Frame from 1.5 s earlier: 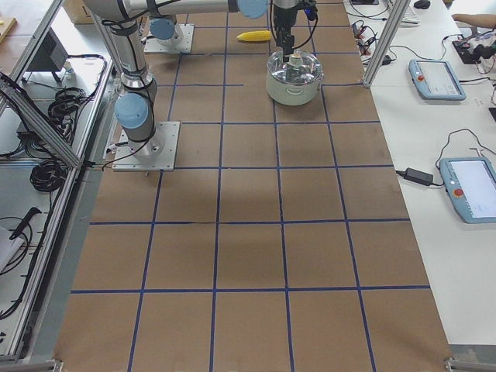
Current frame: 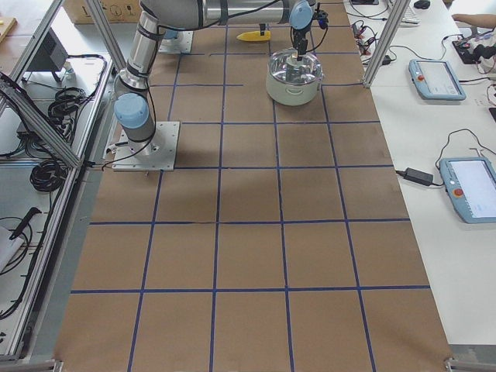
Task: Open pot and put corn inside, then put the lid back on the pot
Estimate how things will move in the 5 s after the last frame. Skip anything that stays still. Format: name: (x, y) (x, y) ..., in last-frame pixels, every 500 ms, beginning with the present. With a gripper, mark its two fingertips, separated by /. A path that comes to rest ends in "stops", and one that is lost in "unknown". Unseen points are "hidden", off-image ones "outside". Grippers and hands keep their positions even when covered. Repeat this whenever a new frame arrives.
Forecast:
glass pot lid: (295, 67) (295, 67) (297, 65) (303, 61) (309, 57) (301, 66) (291, 77) (288, 83) (287, 88) stops
yellow corn cob: (254, 36) (254, 36) (254, 36) hidden hidden hidden hidden hidden (293, 53) (295, 58) (298, 63)
robot's left gripper: (260, 26)/(262, 36) (260, 30)/(262, 39) (262, 31)/(263, 35) (263, 15)/(263, 18) outside/(264, 2) outside outside (288, 20)/(289, 23) (302, 48)/(303, 51) (302, 54)/(303, 56) (306, 53)/(308, 59)
robot's right gripper: (295, 49)/(299, 61) (294, 50)/(298, 62) (296, 53)/(299, 64) (299, 56)/(300, 62) (310, 46)/(312, 53) (314, 55)/(316, 62) (295, 64)/(296, 72) (291, 76)/(292, 84) stops

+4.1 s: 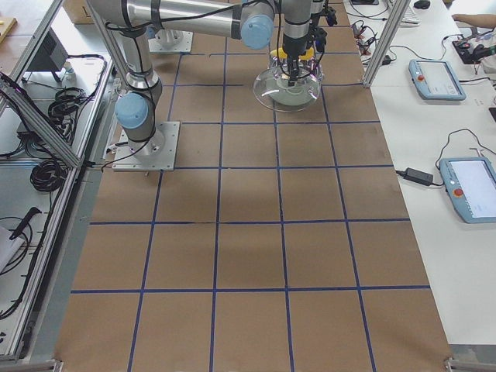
glass pot lid: (287, 89) (287, 89) (287, 89) (288, 88) (293, 80) (301, 66) (301, 60) (295, 60) (293, 63) stops
yellow corn cob: (293, 53) (295, 59) (298, 64) (298, 72) (298, 77) stops
robot's left gripper: (302, 51)/(303, 53) (303, 54)/(304, 56) (307, 54)/(309, 59) (308, 47)/(313, 59) (306, 24)/(307, 35) (285, 3)/(286, 13) outside/(267, 4) outside stops
robot's right gripper: (290, 77)/(291, 86) (291, 77)/(292, 86) (291, 77)/(292, 86) (291, 77)/(292, 85) (300, 68)/(301, 77) (308, 49)/(309, 57) (302, 44)/(304, 52) (298, 50)/(300, 57) (295, 54)/(297, 61) stops

